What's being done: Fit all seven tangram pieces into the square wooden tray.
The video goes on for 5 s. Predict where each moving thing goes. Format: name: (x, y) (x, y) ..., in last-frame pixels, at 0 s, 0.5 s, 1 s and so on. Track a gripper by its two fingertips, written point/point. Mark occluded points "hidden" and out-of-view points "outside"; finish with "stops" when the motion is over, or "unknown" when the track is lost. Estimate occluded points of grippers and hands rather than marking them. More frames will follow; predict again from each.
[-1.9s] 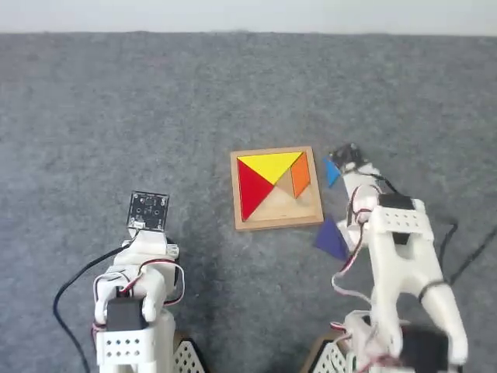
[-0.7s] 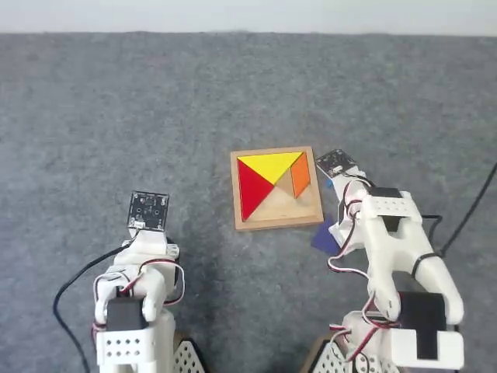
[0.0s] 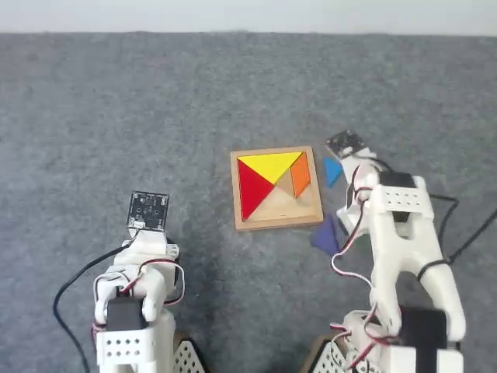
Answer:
green square piece: hidden hidden hidden hidden hidden (346, 210) (348, 211) (349, 212) (348, 212) (345, 216) (342, 221)
right gripper: (348, 219)/(376, 205) (350, 215)/(377, 201) (351, 210)/(379, 197) (354, 208)/(381, 195) (363, 215)/(389, 202) (372, 222)/(398, 209) (397, 227)/(423, 218) (370, 203)/(399, 197) (338, 188)/(369, 186) (338, 192)/(367, 194) (337, 200)/(367, 205)

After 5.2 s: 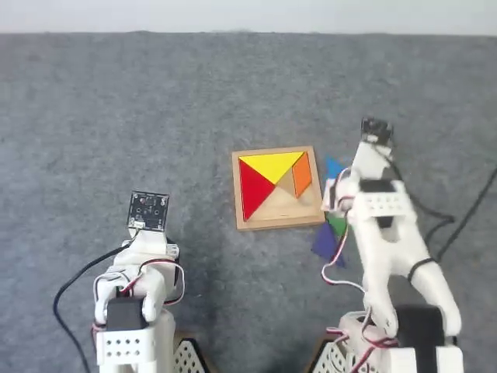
green square piece: (341, 222) (341, 223) (341, 223) (340, 223) (339, 223) hidden hidden hidden hidden (282, 204) (279, 203)
purple triangle piece: (327, 246) (327, 246) (327, 246) (327, 247) (326, 248) (327, 251) (330, 255) (332, 259) stops
right gripper: (336, 204)/(366, 211) (337, 204)/(365, 214) (337, 204)/(365, 216) (338, 204)/(366, 216) (332, 212)/(360, 214) (322, 223)/(349, 212) (328, 215)/(353, 205) (334, 206)/(358, 197) (291, 204)/(312, 191) (273, 211)/(291, 196) (270, 211)/(288, 195)

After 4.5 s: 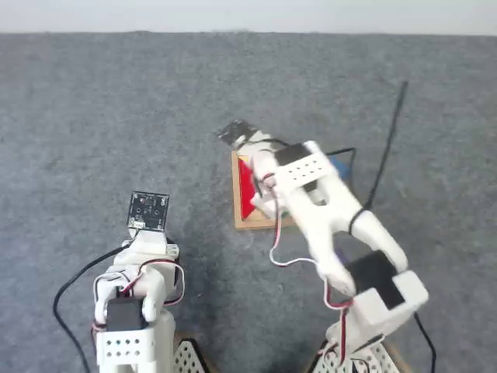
right gripper: (273, 211)/(291, 196) (270, 211)/(288, 195) (268, 209)/(287, 193) (273, 204)/(295, 187) (293, 216)/(317, 200) (321, 245)/(347, 231) (323, 258)/(349, 246) (319, 265)/(344, 252) (322, 263)/(342, 253) (325, 246)/(344, 237) (318, 219)/(322, 198)

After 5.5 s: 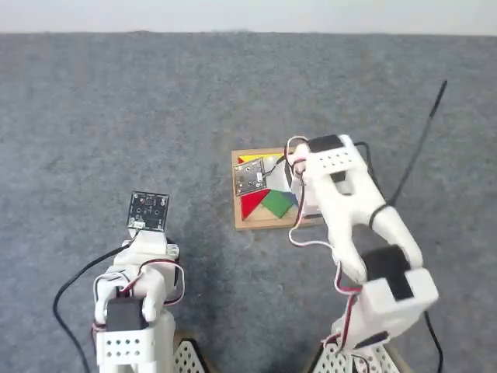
purple triangle piece: (302, 204) (301, 207) (301, 210) (304, 209) (304, 210) (305, 212) (305, 213) (304, 213) (302, 213) stops
right gripper: (306, 213)/(301, 193) (308, 215)/(300, 196) (309, 213)/(299, 193) (309, 197)/(308, 174) (316, 197)/(335, 184) (329, 195)/(354, 186) (328, 225)/(351, 215) (325, 223)/(346, 213) (322, 211)/(344, 202) (319, 199)/(341, 190) (315, 221)/(335, 209)

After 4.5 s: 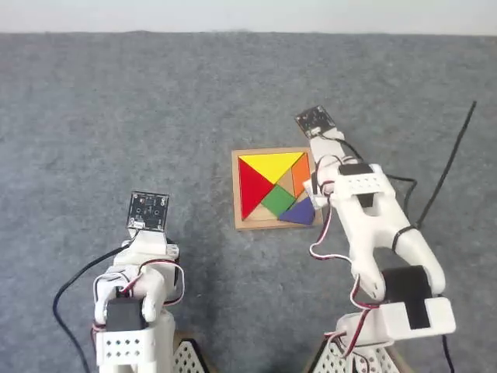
purple triangle piece: (301, 214) (298, 213) (297, 212) (301, 204) (304, 200) (304, 199) stops
right gripper: (319, 199)/(341, 190) (315, 221)/(335, 209) (311, 237)/(330, 224) (311, 228)/(330, 215) (308, 226)/(327, 213) (308, 222)/(327, 209) (310, 211)/(330, 198) (317, 188)/(340, 177) (322, 177)/(348, 167) (324, 176)/(349, 166) (325, 174)/(341, 169)

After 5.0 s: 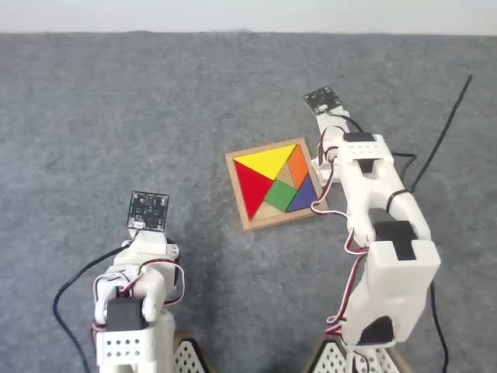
right gripper: (325, 174)/(341, 169) (323, 170)/(338, 163) (303, 182)/(313, 171) (272, 209)/(274, 193) (269, 216)/(266, 201) (269, 217)/(264, 202) (269, 218)/(263, 198) (279, 203)/(279, 182) (303, 222)/(315, 204) (326, 244)/(341, 232) (342, 254)/(353, 246)

